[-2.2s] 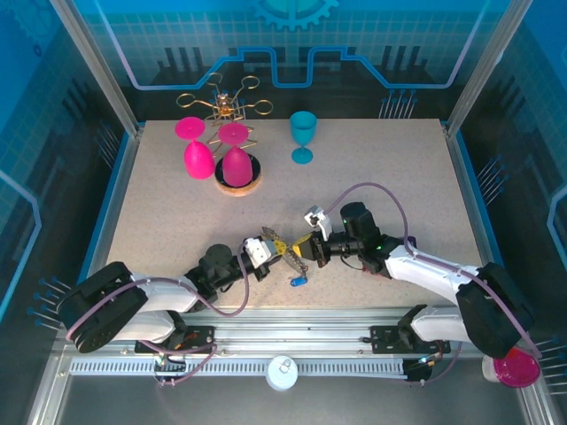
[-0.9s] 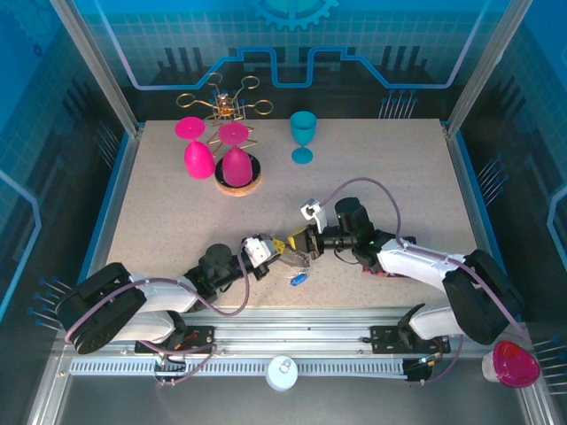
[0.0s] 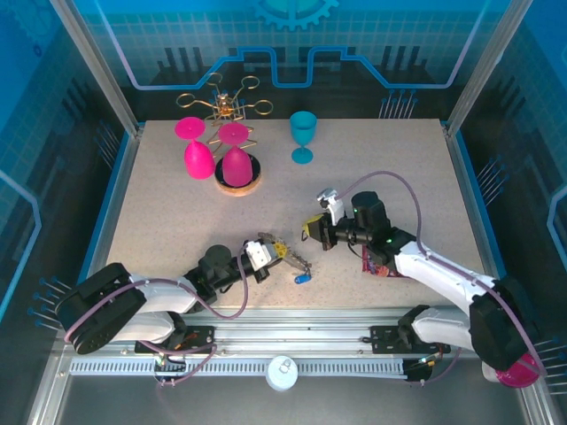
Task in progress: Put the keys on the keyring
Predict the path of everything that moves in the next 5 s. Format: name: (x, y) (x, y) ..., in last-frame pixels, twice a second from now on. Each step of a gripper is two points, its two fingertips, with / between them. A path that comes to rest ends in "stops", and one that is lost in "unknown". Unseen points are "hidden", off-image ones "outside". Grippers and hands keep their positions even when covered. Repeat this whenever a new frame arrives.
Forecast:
key with black tag: (305, 235) (301, 250) (299, 253) (297, 255) (295, 254) (294, 252) (292, 249) (293, 246) (295, 249) stops
robot's right gripper: (305, 225)/(305, 224) (302, 245)/(302, 244) (294, 248)/(294, 247) (297, 250)/(297, 249) (294, 248)/(294, 247) (292, 245)/(293, 244) (291, 243)/(292, 243) (294, 236)/(294, 236) (295, 247)/(295, 247) stops

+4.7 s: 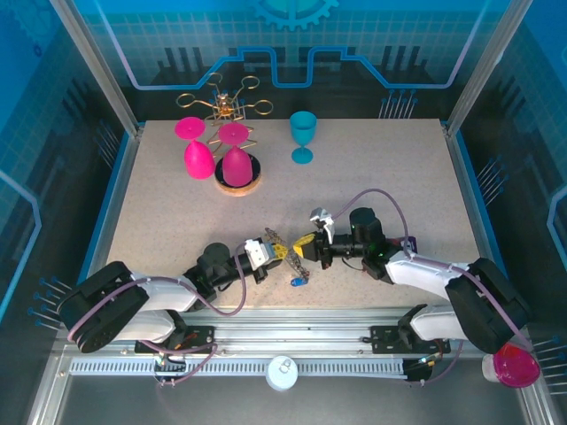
key with black tag: (293, 251) (293, 252) (292, 252) (291, 251) (294, 251) (303, 251) (307, 255) stops
key with blue tag: (299, 281) (299, 281) (299, 281) (299, 281) (299, 281) (298, 281) (298, 282) (298, 282) (298, 282) (297, 283) (292, 294)
robot's right gripper: (295, 247)/(295, 246) (294, 249)/(294, 248) (294, 248)/(294, 247) (293, 246)/(293, 246) (292, 242)/(292, 242) (294, 237)/(294, 237) (308, 248)/(310, 245) (301, 246)/(303, 239) (292, 258)/(292, 252) (290, 254)/(290, 253) (289, 254)/(289, 253)

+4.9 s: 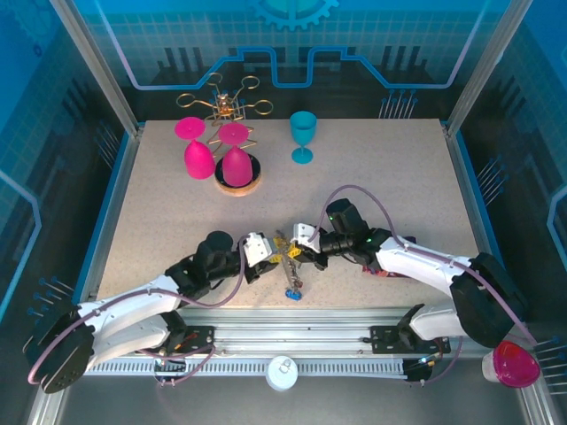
key with blue tag: (293, 294) (283, 296) (278, 297) (280, 297) (283, 297) (286, 294) (276, 293) (273, 294) (272, 295) (276, 297) (279, 298)
robot's left gripper: (278, 249)/(281, 256) (278, 252)/(281, 259) (281, 256)/(281, 256) (282, 253)/(282, 253) (282, 252)/(282, 253) (274, 245)/(278, 256) (276, 249)/(278, 256) (263, 234)/(266, 239) (275, 253)/(278, 261) (279, 255)/(280, 259) (280, 257)/(280, 257)

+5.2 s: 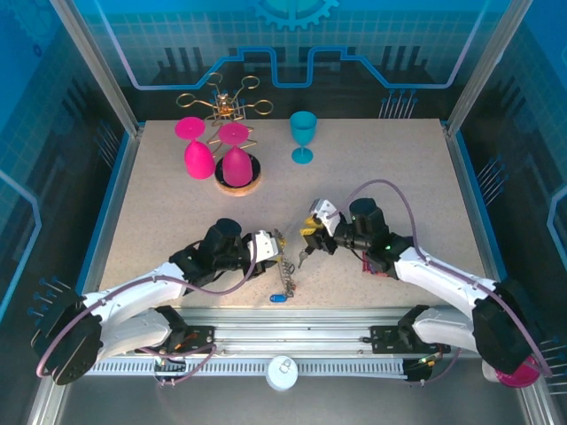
robot's right gripper: (302, 232)/(306, 224) (321, 244)/(329, 242) (304, 251)/(315, 250) (299, 251)/(311, 249) (312, 248)/(313, 248) (309, 251)/(314, 250) (309, 252)/(314, 251) (312, 252)/(316, 251) stops

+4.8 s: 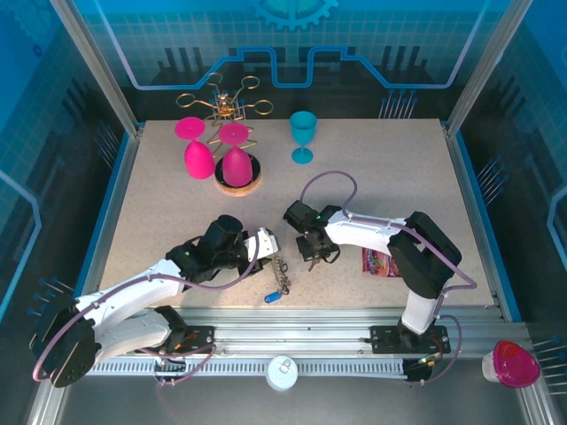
key with black tag: (315, 258) (315, 258) (315, 258) (312, 254) (301, 248) (291, 254) (285, 256) (282, 253) stops
robot's right gripper: (314, 252)/(317, 251) (315, 253)/(317, 252) (315, 253)/(318, 253) (316, 251)/(316, 250) (303, 244)/(303, 244) (290, 248)/(290, 248) (285, 253)/(285, 252) (283, 250)/(284, 249) (282, 249)/(282, 249) stops

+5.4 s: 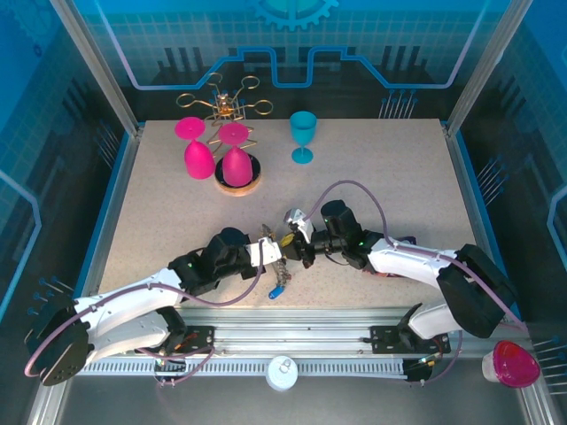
robot's right gripper: (278, 248)/(279, 247) (278, 247)/(279, 246) (277, 245)/(278, 244) (277, 241)/(277, 240) (278, 234)/(279, 234) (287, 244)/(288, 244) (282, 252)/(282, 251) (280, 248)/(280, 247) (279, 244)/(280, 244) (279, 236)/(279, 235) (283, 242)/(284, 242)

